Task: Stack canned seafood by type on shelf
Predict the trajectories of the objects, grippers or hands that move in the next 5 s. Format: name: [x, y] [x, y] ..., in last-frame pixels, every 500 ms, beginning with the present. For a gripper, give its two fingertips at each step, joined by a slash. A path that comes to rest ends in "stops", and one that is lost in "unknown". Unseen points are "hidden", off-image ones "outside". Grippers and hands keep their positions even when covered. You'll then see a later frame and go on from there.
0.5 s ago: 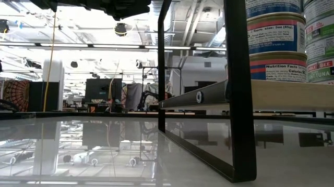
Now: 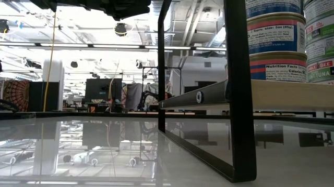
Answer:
robot's left gripper: [150, 9]/[151, 3] [150, 9]/[151, 3] [149, 6]/[150, 0] [137, 14]/[136, 8] [118, 43]/[116, 36] [106, 54]/[102, 46] [101, 59]/[98, 51] [92, 66]/[87, 59] [87, 60]/[79, 54] [89, 61]/[81, 56] [89, 62]/[81, 57]
robot's right gripper: outside/[302, 25] [311, 6]/[297, 30] outside/[288, 18] outside/[265, 15] [259, 6]/[258, 20] [265, 20]/[262, 33] [261, 36]/[259, 47] [261, 39]/[259, 49] [261, 34]/[260, 44] stops

